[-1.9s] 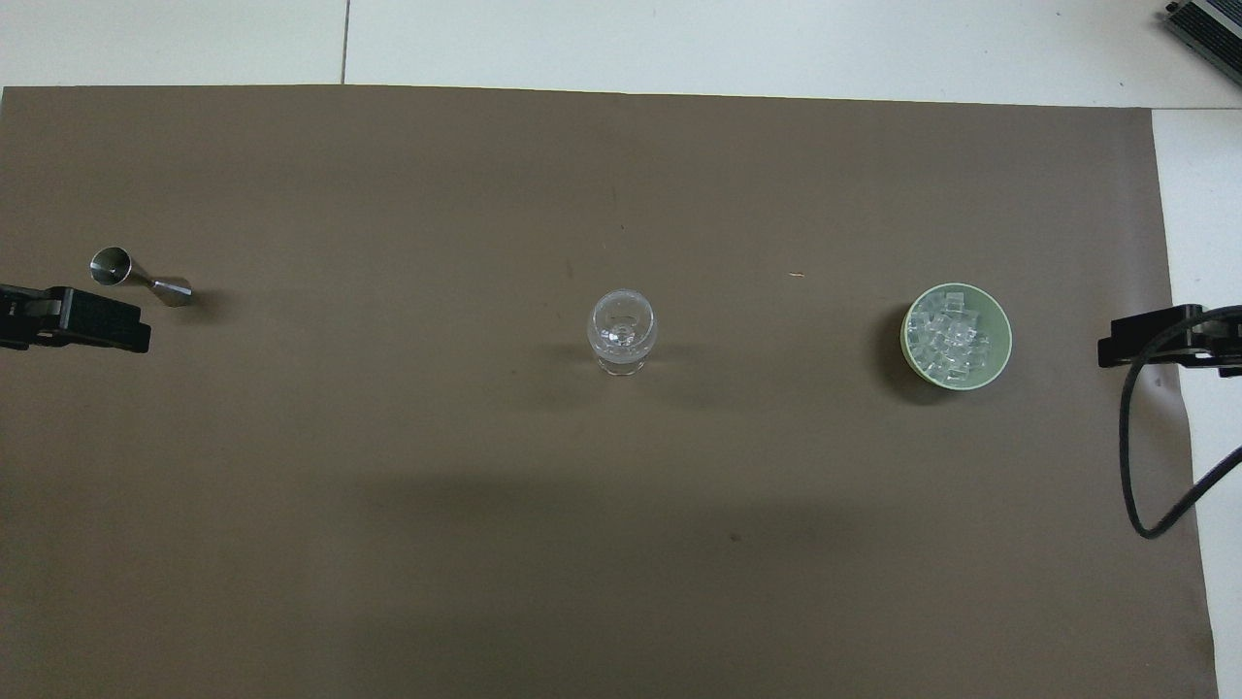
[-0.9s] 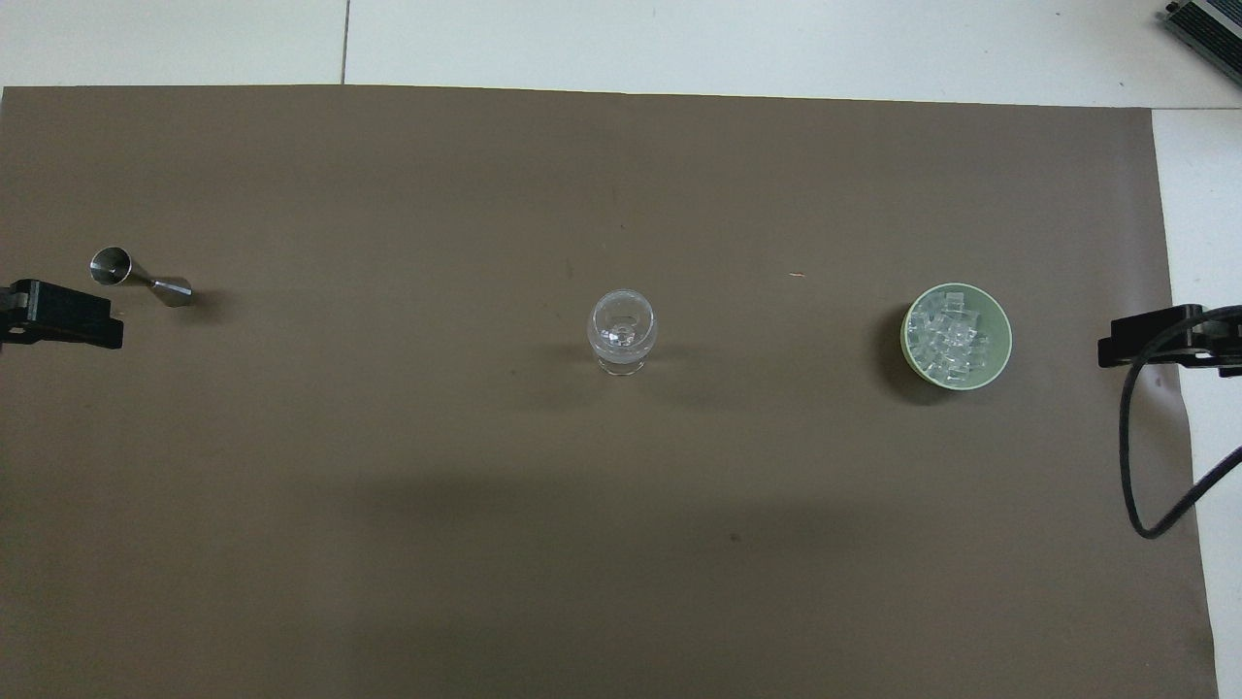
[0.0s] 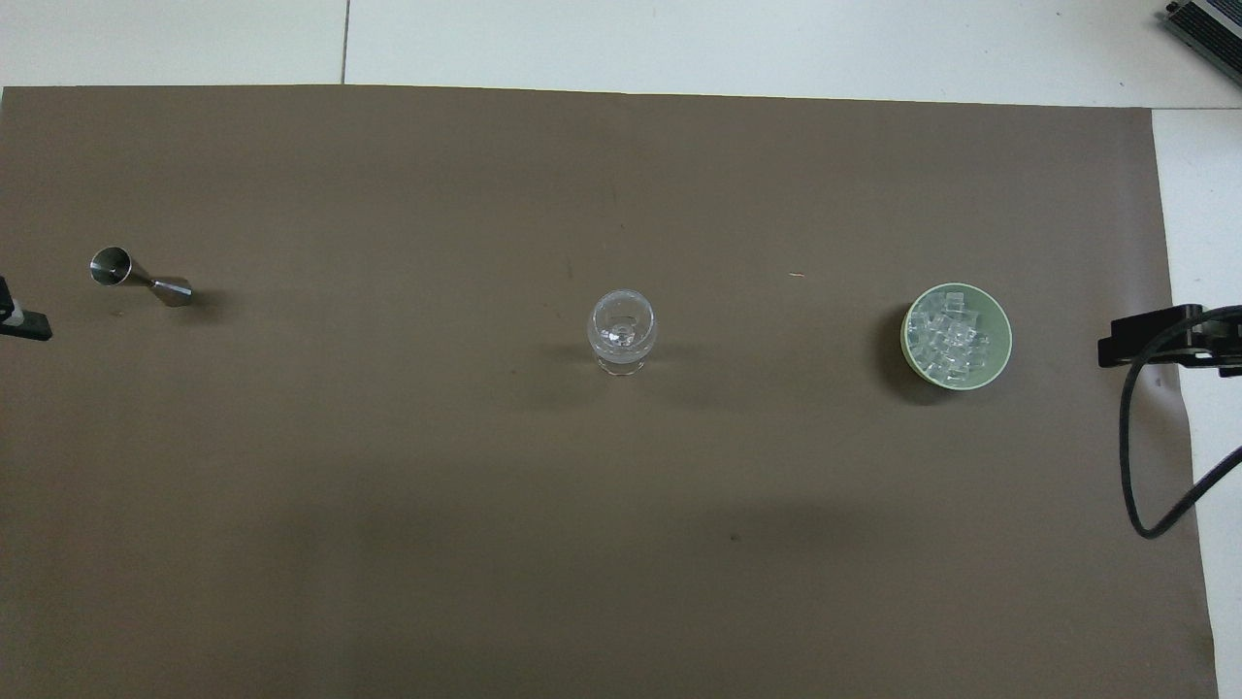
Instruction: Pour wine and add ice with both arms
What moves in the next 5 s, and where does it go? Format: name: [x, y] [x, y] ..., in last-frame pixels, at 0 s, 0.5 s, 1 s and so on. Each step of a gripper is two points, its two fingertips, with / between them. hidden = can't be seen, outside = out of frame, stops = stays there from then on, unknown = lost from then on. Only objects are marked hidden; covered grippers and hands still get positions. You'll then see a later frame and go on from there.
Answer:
robot's left gripper: [31, 328]/outside outside outside outside outside outside outside/[12, 386] outside/[45, 382] [4, 327]/[59, 381] [19, 323]/[74, 371] [32, 321]/[85, 362]

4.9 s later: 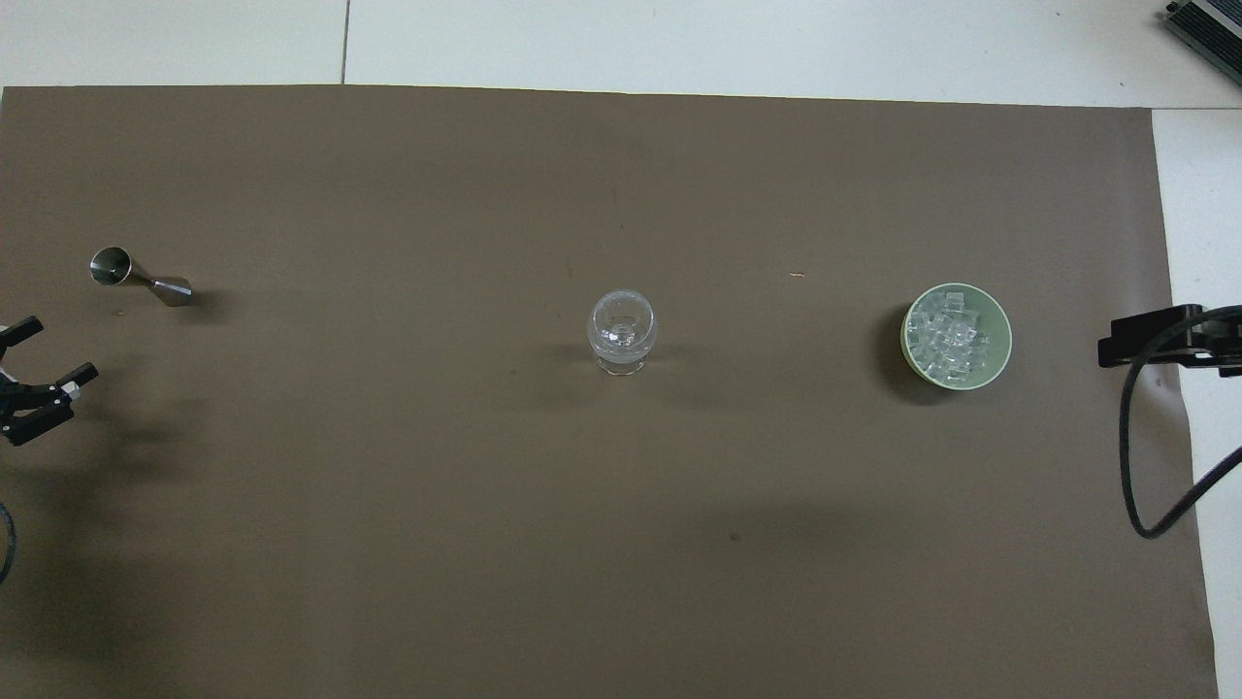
robot's left gripper: [31, 321]/[84, 363] [49, 316]/[103, 355] [76, 302]/[130, 339] [104, 303]/[158, 338] [112, 304]/[165, 336] [113, 296]/[168, 326] [114, 295]/[169, 324] [113, 290]/[169, 319] [114, 281]/[169, 308] [121, 276]/[172, 301] [121, 274]/[170, 297]

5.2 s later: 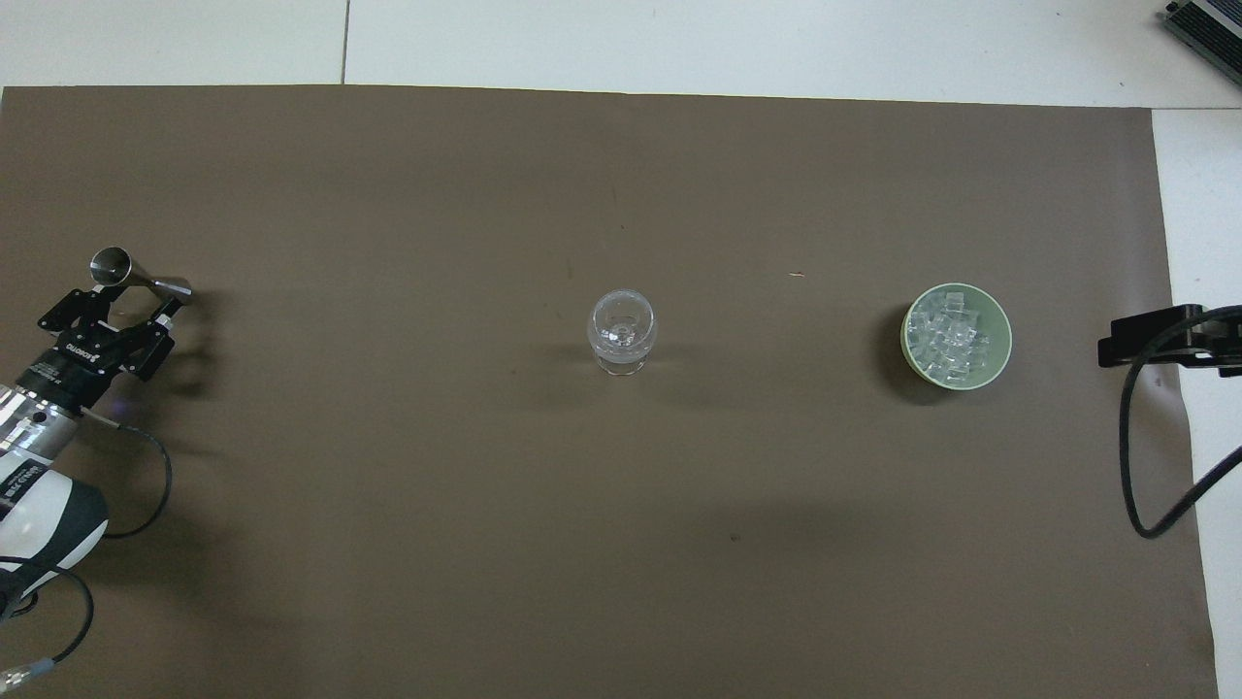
robot's left gripper: [121, 273]/[169, 296] [121, 271]/[167, 291] [125, 270]/[169, 290] [124, 267]/[165, 285] [126, 266]/[162, 282] [129, 266]/[161, 281] [132, 266]/[161, 279] [135, 266]/[161, 277] stops

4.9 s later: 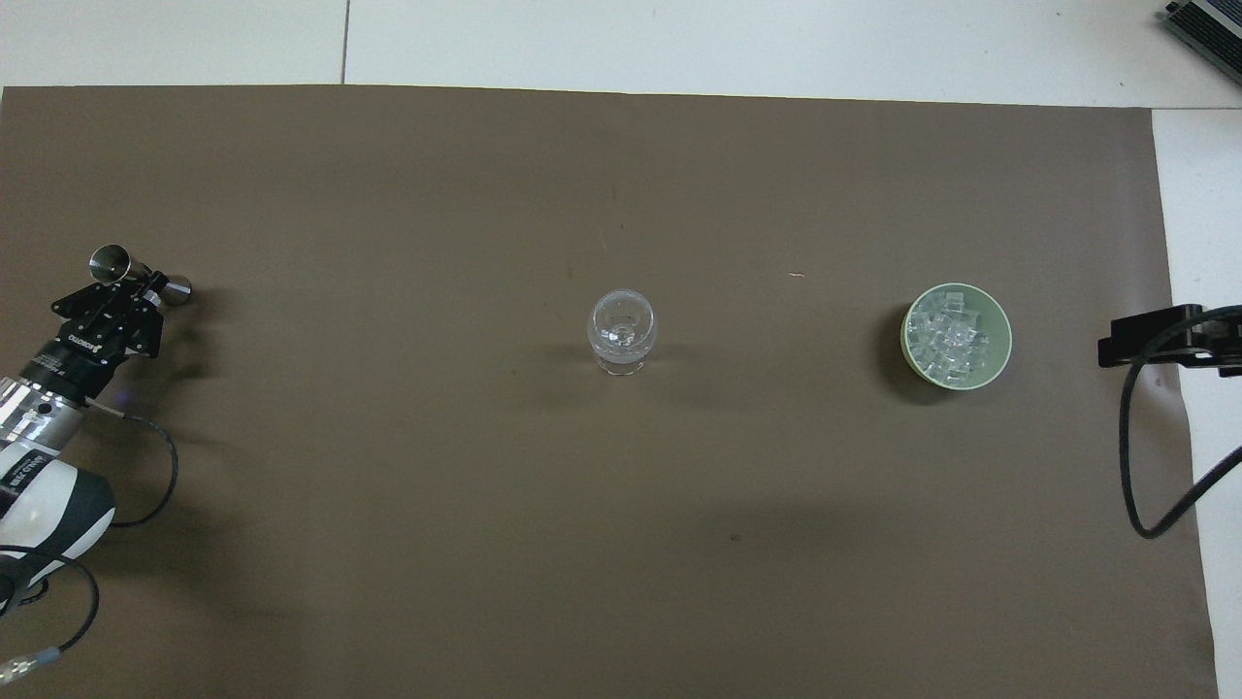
steel jigger: [140, 276] [143, 267] [177, 240] [242, 210] [343, 207] [437, 208] [489, 224] [524, 247] [543, 259] [549, 263] [555, 271]
robot's left gripper: [141, 265]/[155, 272] [142, 257]/[156, 264] [177, 228]/[192, 236] [244, 198]/[260, 208] [357, 201]/[372, 213] [435, 202]/[449, 216] [483, 216]/[497, 230] [518, 237]/[531, 252] [534, 245]/[545, 261] stops

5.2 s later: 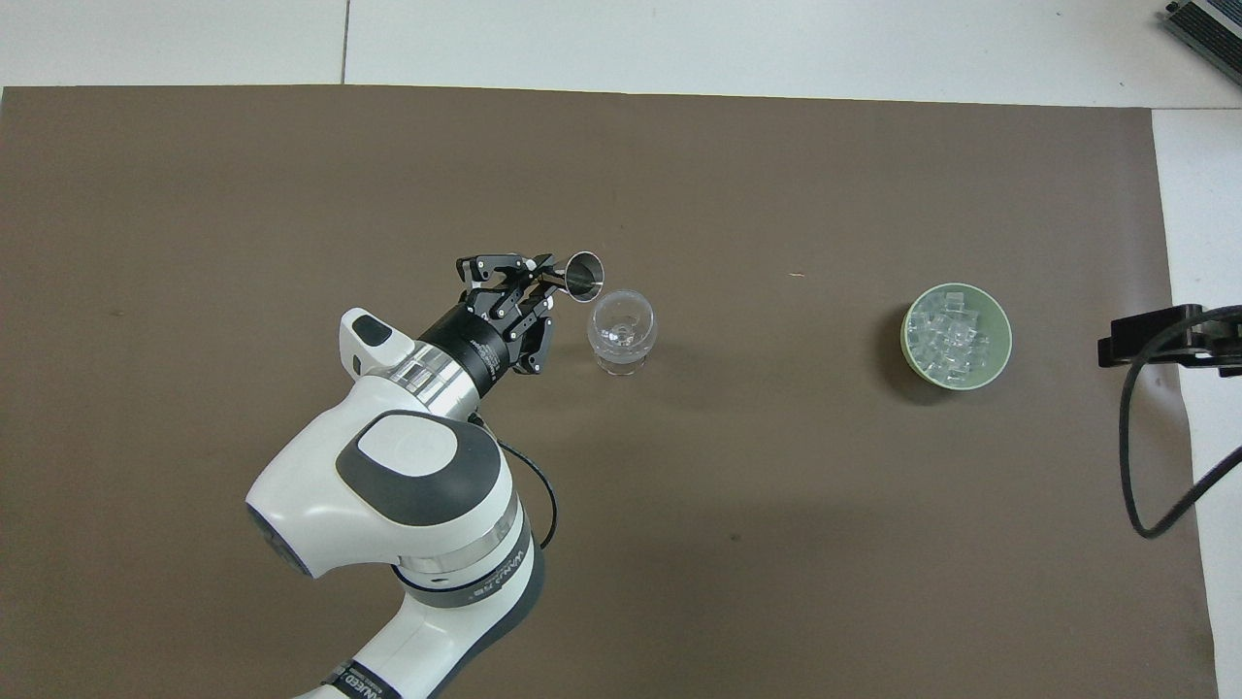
robot's left gripper: [544, 252]/[552, 269] [554, 260]/[561, 276] [560, 265]/[565, 282] [558, 268]/[563, 284] [557, 265]/[561, 281] [567, 263]/[570, 279] stops

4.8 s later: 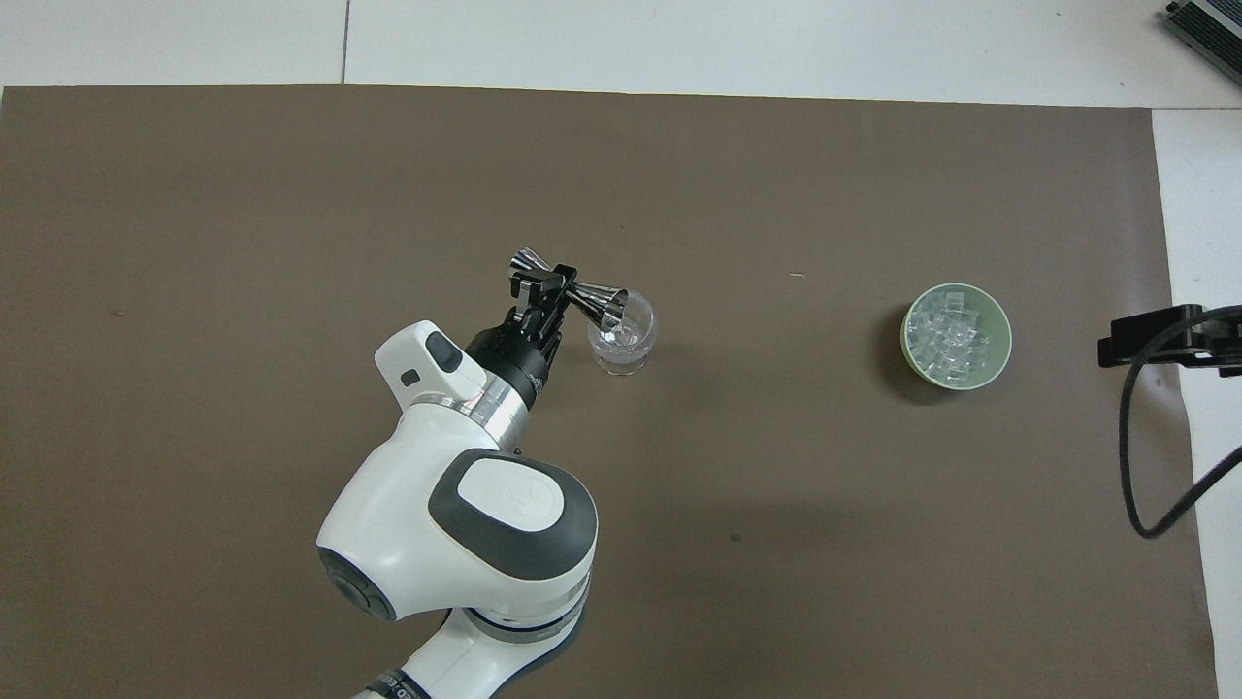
steel jigger: [571, 289] [572, 286] [572, 284] [574, 282] [574, 279] [576, 276] [576, 273] [576, 271] [569, 268] [488, 243] [352, 229]
robot's left gripper: [565, 264]/[565, 279] [566, 258]/[565, 273] [568, 258]/[565, 273] [572, 258]/[568, 272] [572, 253]/[568, 268] [574, 251]/[569, 265] [574, 244]/[567, 257] [576, 244]/[569, 256] [574, 243]/[567, 256] [479, 214]/[479, 230] [322, 188]/[332, 206]
robot's right gripper: [1222, 362]/[1110, 352] [1222, 362]/[1110, 352] [1222, 362]/[1110, 352] [1222, 362]/[1110, 352] [1222, 362]/[1110, 352] [1222, 362]/[1110, 352] [1222, 362]/[1110, 352] [1210, 358]/[1100, 349] [1193, 354]/[1085, 345] [1190, 325]/[1083, 318] [1119, 299]/[1027, 317]

